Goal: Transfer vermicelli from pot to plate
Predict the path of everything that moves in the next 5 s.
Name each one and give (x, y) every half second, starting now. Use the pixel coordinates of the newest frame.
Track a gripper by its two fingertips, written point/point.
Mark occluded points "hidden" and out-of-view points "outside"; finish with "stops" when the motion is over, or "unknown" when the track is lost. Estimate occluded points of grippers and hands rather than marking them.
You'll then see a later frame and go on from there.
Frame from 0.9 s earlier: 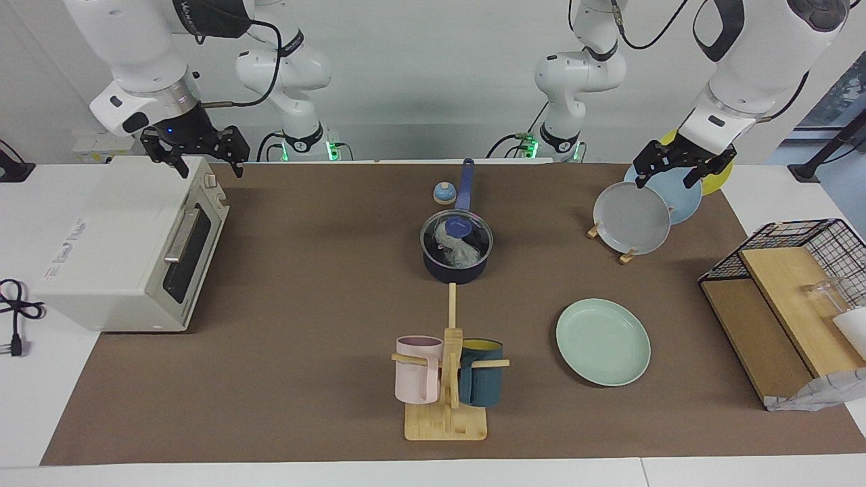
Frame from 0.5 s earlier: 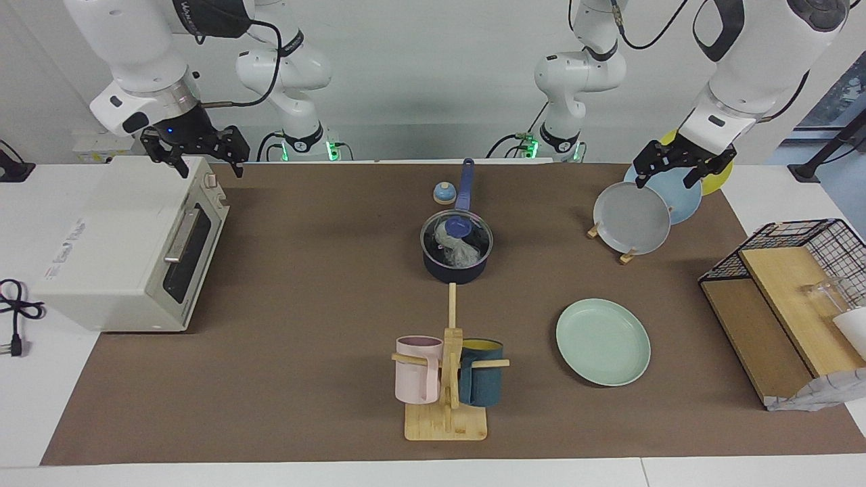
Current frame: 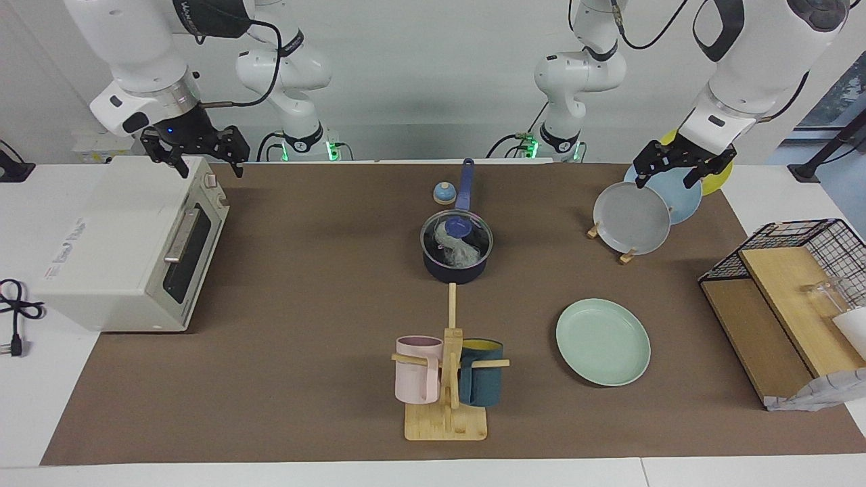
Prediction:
glass lid with blue knob: (457, 239) (457, 239) (457, 239) (457, 239) (457, 239) (457, 239) (457, 239) (456, 239) (434, 243) (347, 274) (277, 300)
robot's left gripper: (642, 184)/(687, 183) (642, 184)/(687, 183) (642, 184)/(687, 183) (642, 184)/(687, 183) (643, 184)/(687, 183) (642, 184)/(687, 183) (642, 184)/(687, 183) (642, 184)/(687, 183) (637, 187)/(682, 187) (540, 195)/(585, 197) (445, 226)/(482, 228)
robot's right gripper: (188, 175)/(238, 174) (210, 177)/(261, 174) (313, 182)/(360, 181) (430, 212)/(471, 214) (446, 225)/(485, 227) (439, 231)/(475, 234) (443, 231)/(471, 234) (445, 231)/(470, 233) (430, 229)/(458, 229) (324, 266)/(356, 262) (257, 296)/(287, 290)

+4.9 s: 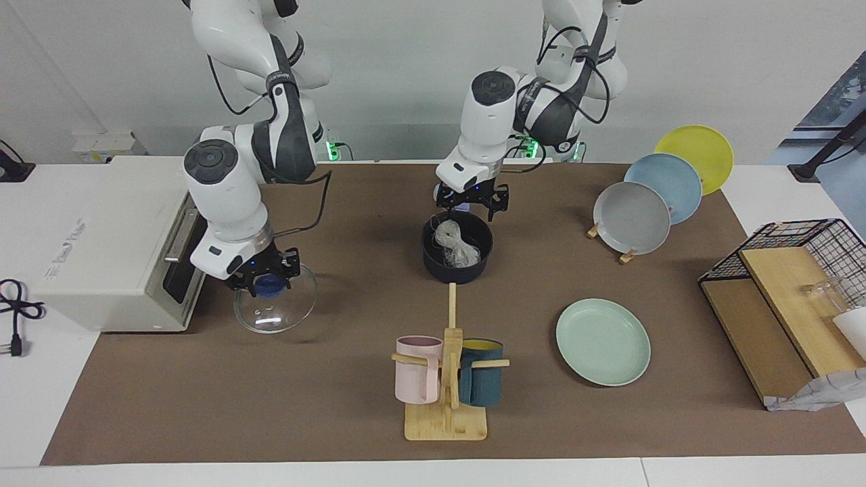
white vermicelli bundle: (456, 245) (457, 246) (459, 249) (463, 245) (516, 218) (614, 259) (608, 301) (605, 327) stops
robot's left gripper: (450, 218)/(489, 220) (440, 245)/(476, 246) (444, 251)/(468, 252) (457, 244)/(465, 245) (517, 213)/(526, 213) (620, 258)/(628, 258) (609, 319)/(617, 320) (609, 330)/(618, 332) (613, 321)/(654, 325) (636, 224)/(681, 226) (629, 179)/(673, 180)
robot's right gripper: (256, 294)/(287, 287) (264, 297)/(292, 290) (265, 293)/(292, 287) (251, 280)/(292, 272) (218, 212)/(266, 205) (203, 177)/(253, 172) (201, 174)/(251, 170) (201, 172)/(251, 169) (196, 172)/(246, 170) (185, 173)/(236, 172) (187, 174)/(238, 172)

